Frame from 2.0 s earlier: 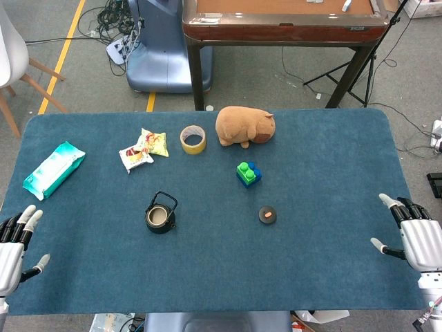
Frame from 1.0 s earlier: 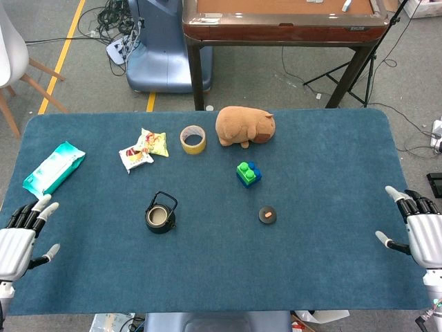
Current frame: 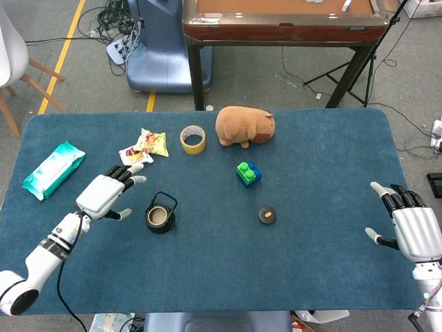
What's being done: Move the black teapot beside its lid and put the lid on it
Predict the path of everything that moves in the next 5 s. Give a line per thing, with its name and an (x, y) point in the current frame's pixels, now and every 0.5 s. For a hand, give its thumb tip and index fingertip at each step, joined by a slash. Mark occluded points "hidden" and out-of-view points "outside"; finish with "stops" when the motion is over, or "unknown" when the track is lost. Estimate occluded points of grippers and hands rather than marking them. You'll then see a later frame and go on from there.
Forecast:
black teapot: (161, 216) (161, 216) (161, 216) (161, 216) (161, 216) (161, 216) (165, 214) (186, 210) (199, 223) (211, 230) (222, 229)
left robot hand: (130, 211)/(145, 179) (149, 204)/(161, 182) (162, 201)/(173, 185) (165, 202)/(174, 188) (167, 201)/(172, 192) (169, 201)/(171, 195) (169, 201)/(171, 197) (177, 206)/(179, 199) (197, 214)/(201, 208) (218, 220)/(222, 213) (228, 221)/(233, 215)
right robot hand: (367, 229)/(372, 183) (366, 231)/(371, 186) (369, 233)/(375, 188) (375, 234)/(382, 189) (380, 235)/(389, 189) (383, 235)/(393, 189) (381, 233)/(390, 188) (377, 235)/(385, 189) (375, 236)/(382, 191) (379, 238)/(387, 192) (383, 239)/(391, 193)

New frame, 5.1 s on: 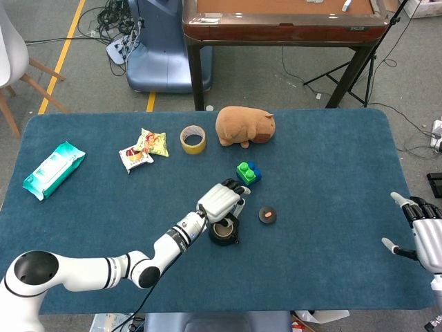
left robot hand: (230, 221)/(235, 216) (235, 223)/(239, 217) (234, 219)/(236, 213) (230, 220)/(245, 194) (196, 209)/(212, 167) (143, 196)/(149, 150) (98, 214)/(99, 167) (86, 228)/(83, 180) (83, 233)/(78, 184) (82, 233)/(77, 185) (81, 234)/(74, 186)
right robot hand: (383, 239)/(392, 194) (382, 239)/(391, 193) (382, 239)/(391, 193) (382, 238)/(390, 193) (368, 238)/(370, 196) (342, 238)/(335, 202) (310, 237)/(296, 206) (287, 231)/(272, 204) (276, 227)/(262, 204) (272, 225)/(260, 205) (271, 225)/(258, 205)

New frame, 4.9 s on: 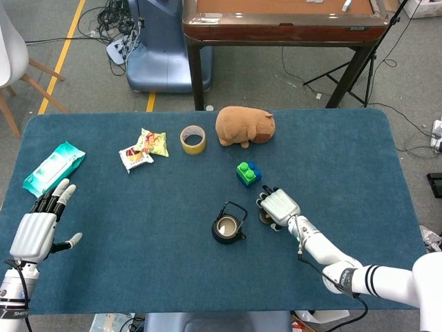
round black lid with orange knob: (267, 215) (263, 214) (248, 212) (238, 212) (227, 221) (226, 223) stops
left robot hand: (81, 234)/(75, 186) (79, 234)/(73, 186) (79, 235)/(73, 187) (77, 237)/(70, 188) (77, 238)/(69, 190) stops
right robot hand: (271, 225)/(259, 205) (267, 225)/(255, 205) (254, 222)/(238, 202) (244, 222)/(227, 202) (233, 230)/(213, 210) (233, 234)/(212, 214) (232, 232)/(210, 210) (236, 231)/(213, 209) (240, 235)/(220, 218) (242, 236)/(222, 219) (253, 228)/(234, 207)

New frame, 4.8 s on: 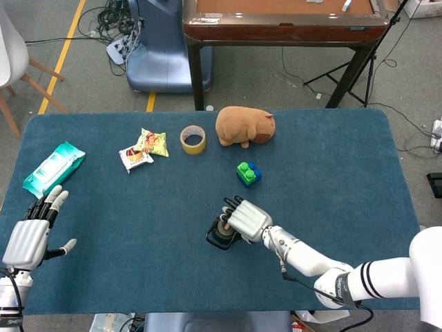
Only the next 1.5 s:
left robot hand: (75, 240)/(67, 192) (75, 239)/(67, 190) (75, 243)/(66, 196) (73, 249)/(63, 202)
right robot hand: (242, 236)/(222, 219) (269, 215)/(252, 191) (340, 213)/(335, 183) (376, 233)/(375, 201)

